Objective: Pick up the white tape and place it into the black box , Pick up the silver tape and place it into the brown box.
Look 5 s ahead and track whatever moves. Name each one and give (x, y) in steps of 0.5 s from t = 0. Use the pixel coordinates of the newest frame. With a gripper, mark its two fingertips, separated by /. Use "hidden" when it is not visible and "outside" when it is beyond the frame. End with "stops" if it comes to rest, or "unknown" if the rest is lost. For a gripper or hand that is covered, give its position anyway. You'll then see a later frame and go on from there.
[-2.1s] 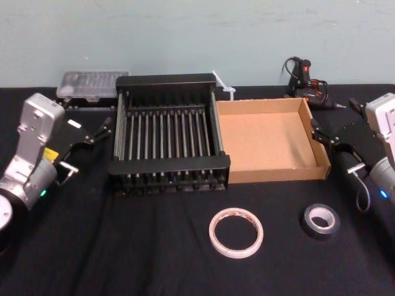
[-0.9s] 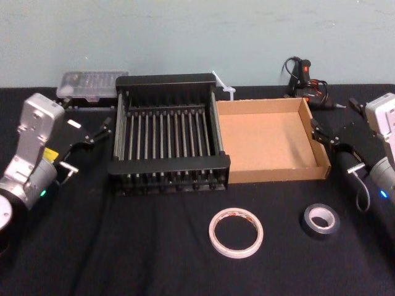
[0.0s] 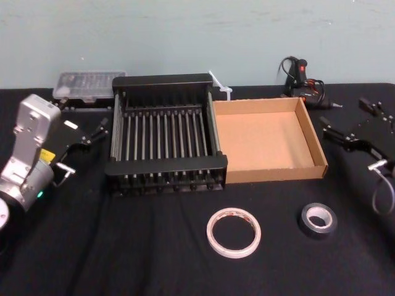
robot's right gripper: (329, 121)/(366, 105) (337, 143)/(373, 127) (335, 177)/(368, 160) (332, 192)/(364, 176) (328, 205)/(359, 188) (323, 211)/(353, 194) (321, 214)/(351, 198) (319, 216)/(348, 200) (319, 217)/(348, 201) (320, 216)/(347, 201) (326, 212)/(341, 204)

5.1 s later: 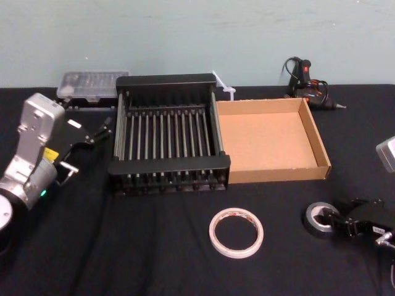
silver tape roll: (322, 220) (325, 219) (324, 214) (317, 192) (309, 166) (302, 149) (296, 143) (290, 140) (287, 150) (287, 154) (287, 154)
robot's right gripper: (327, 212)/(340, 205) (332, 210)/(337, 207) (332, 206)/(337, 204) (327, 183)/(332, 180) (320, 159)/(326, 157) (314, 141)/(319, 139) (302, 135)/(307, 133) (300, 133)/(305, 131) (297, 134)/(307, 130) (289, 136)/(313, 128) (287, 137)/(317, 127)

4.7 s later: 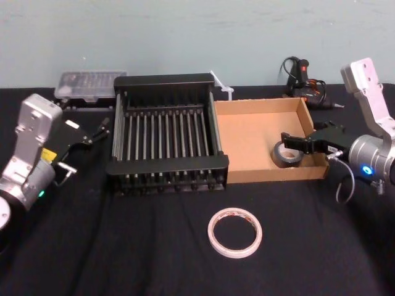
robot's right gripper: (287, 137)/(317, 127) (287, 137)/(317, 127) (285, 144)/(315, 132) (274, 170)/(302, 154) (258, 204)/(282, 181) (248, 224)/(270, 198) (244, 228)/(266, 202) (241, 231)/(262, 205) (239, 232)/(261, 206) stops

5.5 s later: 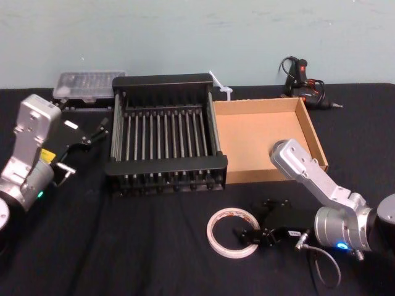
white tape roll: (235, 233) (233, 234) (239, 241) (240, 240) (245, 227) (260, 197) (275, 168) (268, 143) (248, 128) (223, 123) (211, 129)
robot's right gripper: (241, 231)/(258, 210) (247, 224)/(254, 216) (250, 222)/(253, 219) (250, 222)/(253, 219) (256, 210)/(259, 207) (275, 181)/(278, 178) (293, 152)/(296, 149) (286, 130)/(289, 129) (264, 114)/(267, 113) (238, 109)/(242, 106) (216, 107)/(219, 104)

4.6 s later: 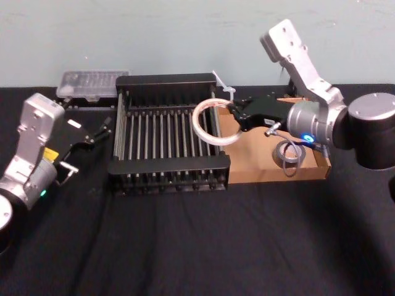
white tape roll: (218, 122) (209, 131) (200, 141) (191, 150) (189, 155) stops
robot's right gripper: (233, 108)/(236, 105) (214, 107)/(217, 105) (210, 107)/(213, 104) (207, 108)/(215, 102) (200, 113)/(221, 98) (205, 112)/(233, 93) (247, 100)/(279, 82) (275, 125)/(310, 108) (284, 132)/(319, 117) stops

